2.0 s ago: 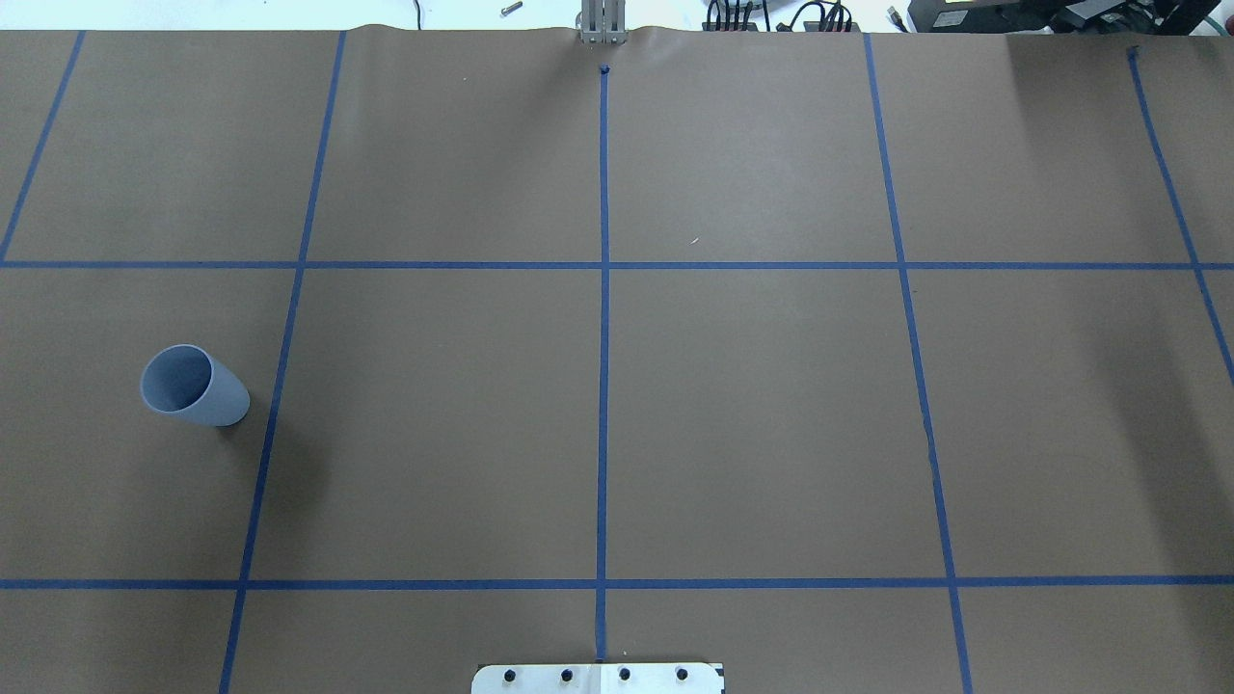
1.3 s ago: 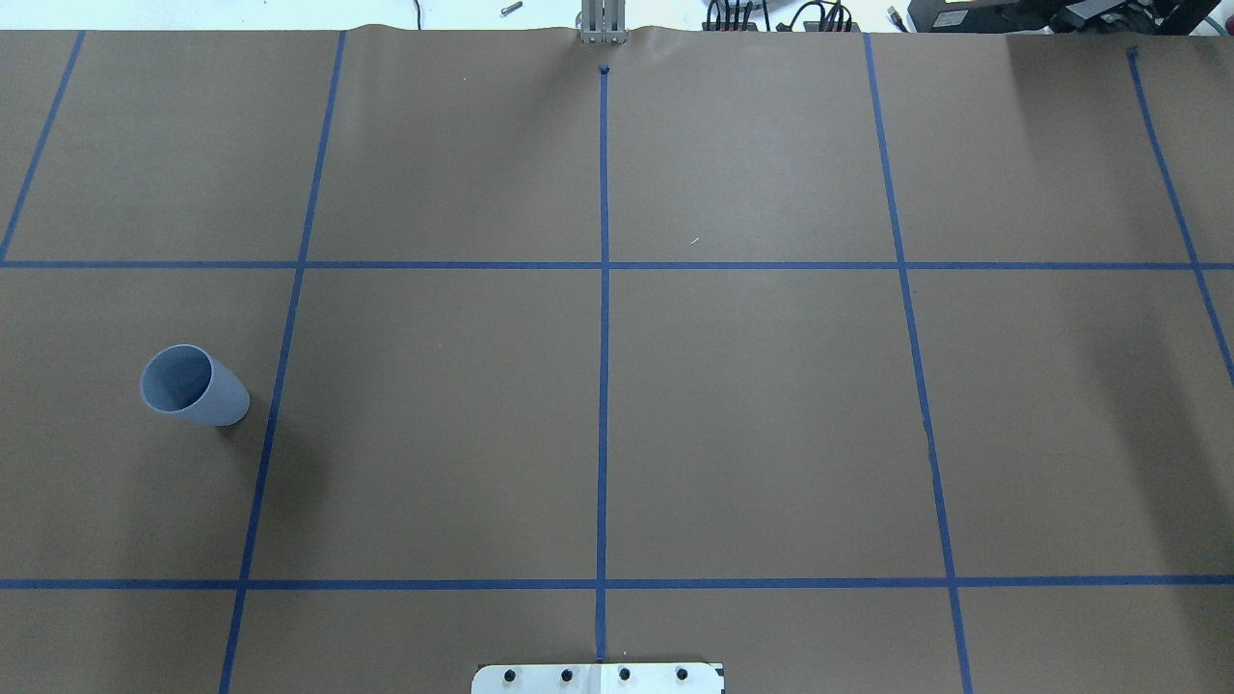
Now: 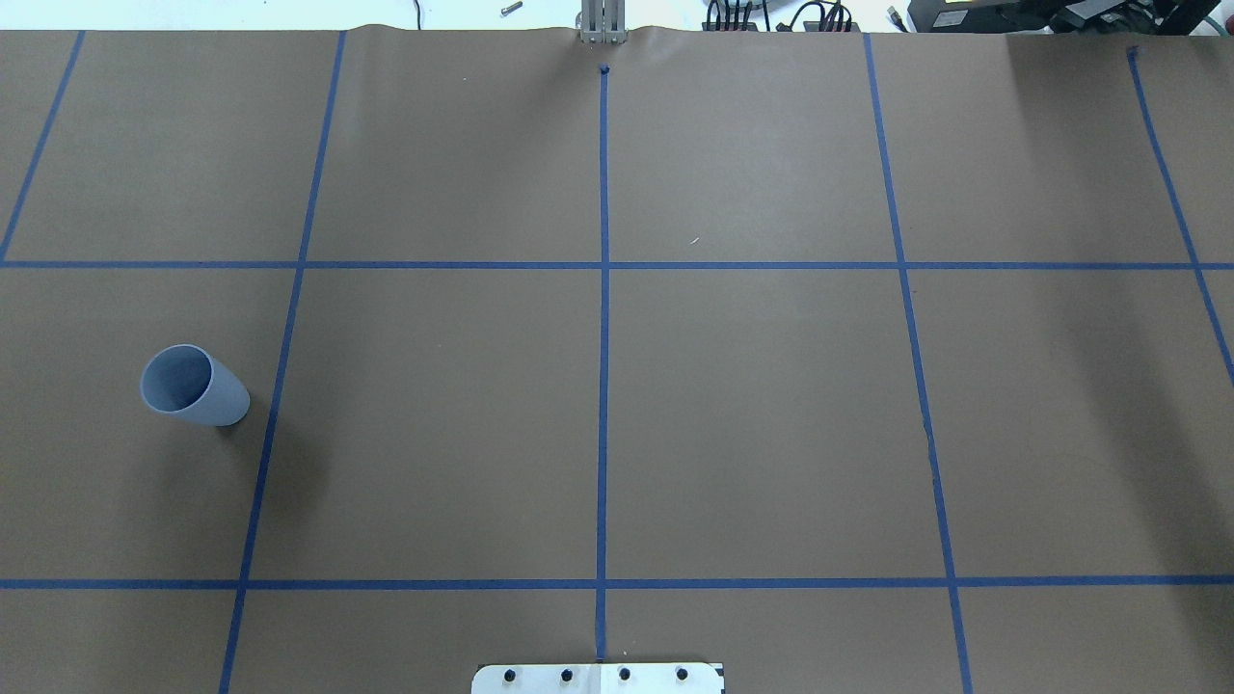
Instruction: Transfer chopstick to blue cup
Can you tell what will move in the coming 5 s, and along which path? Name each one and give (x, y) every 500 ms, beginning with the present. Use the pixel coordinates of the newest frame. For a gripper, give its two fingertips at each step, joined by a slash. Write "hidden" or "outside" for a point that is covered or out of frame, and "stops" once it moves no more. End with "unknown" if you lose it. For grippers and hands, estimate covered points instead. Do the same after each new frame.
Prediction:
blue cup: (197, 386) (197, 386) (197, 386) (197, 386) (198, 385) (231, 369) (324, 312) (437, 332) (549, 351) (602, 371) (597, 372)
robot's left gripper: outside outside (65, 297)/(133, 310) (127, 351)/(191, 368) (174, 377)/(206, 387) (208, 379)/(211, 380) (308, 317)/(312, 317) (479, 336)/(483, 336) (568, 368)/(572, 368) (577, 377)/(584, 377) (564, 360)/(613, 360)
robot's right gripper: outside outside outside (1229, 267)/outside stops

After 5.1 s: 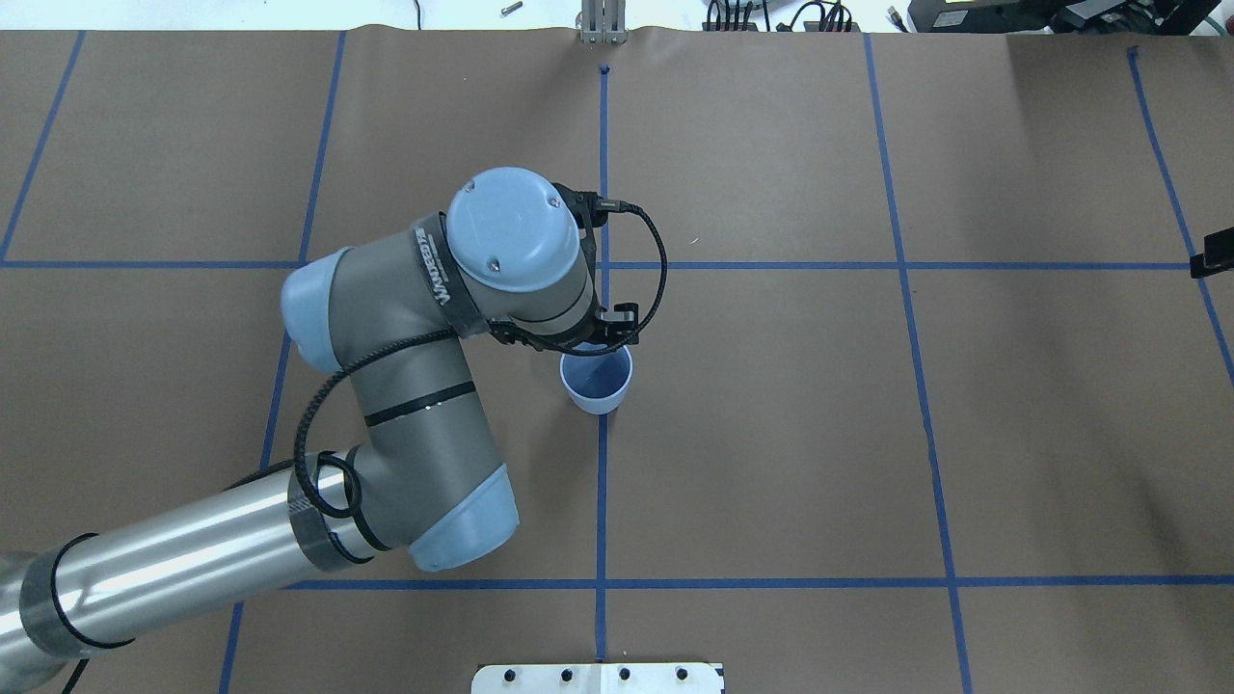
robot's left gripper: (555, 347)/(615, 348) (413, 245)/(496, 257) (116, 138)/(190, 176) outside outside outside outside stops
robot's right gripper: (1224, 268)/outside (1227, 265)/outside outside outside outside outside outside outside outside outside outside

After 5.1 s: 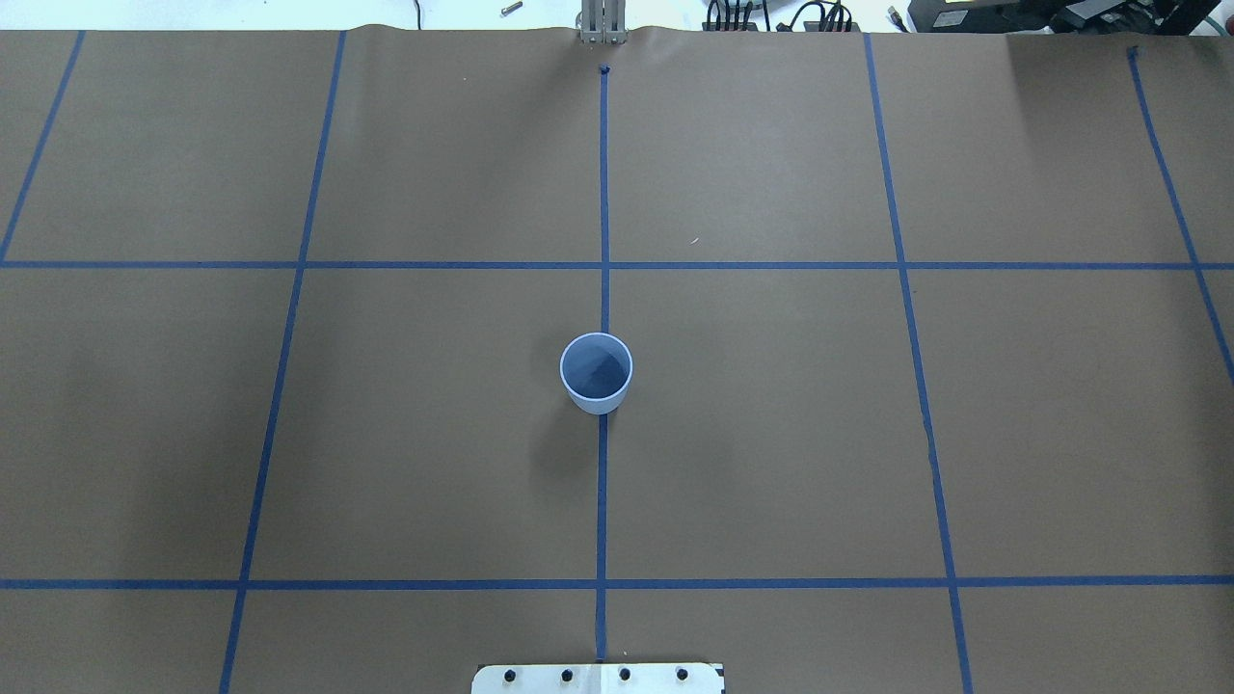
pink chopstick: hidden hidden hidden hidden (734, 229) (643, 267) (629, 316) (619, 331) stops
robot's right gripper: outside outside outside (1007, 122)/(1014, 126) (771, 152)/(780, 158) (682, 204)/(690, 209) (666, 259)/(673, 264) (641, 268)/(655, 277) (620, 192)/(698, 236) (747, 87)/(841, 116) (1062, 69)/(1159, 71)

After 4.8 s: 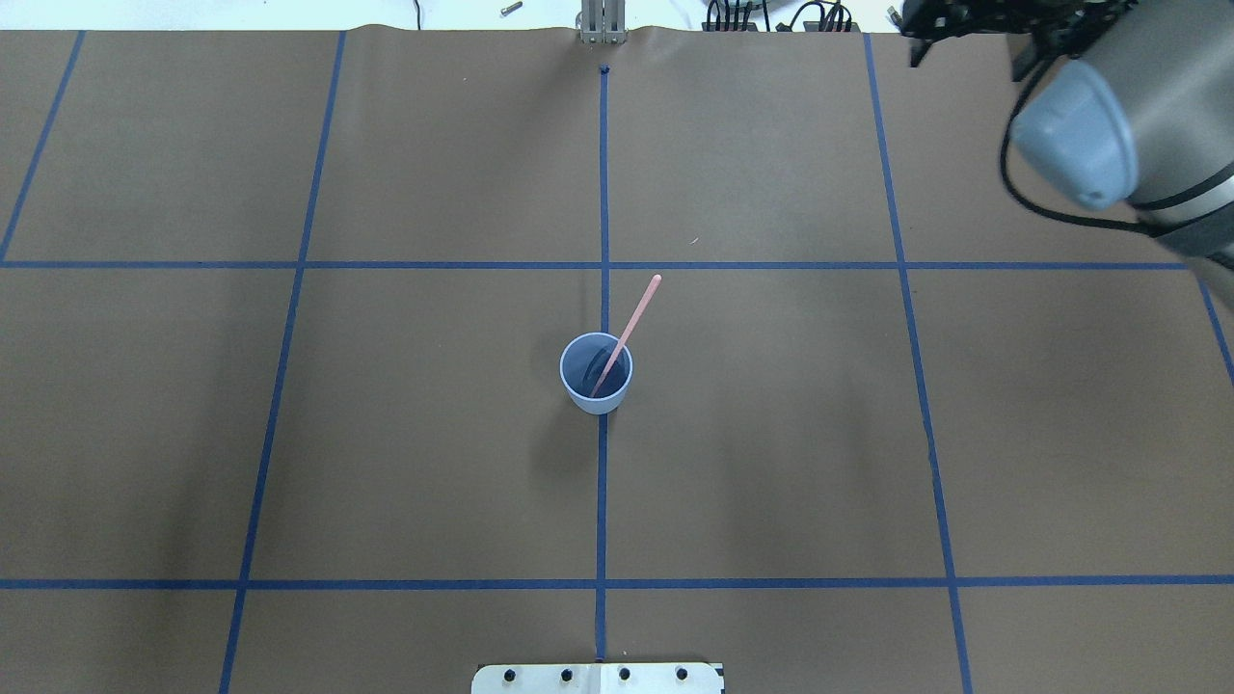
robot's right gripper: (925, 59)/(1023, 71) (1232, 131)/outside outside outside outside outside outside stops

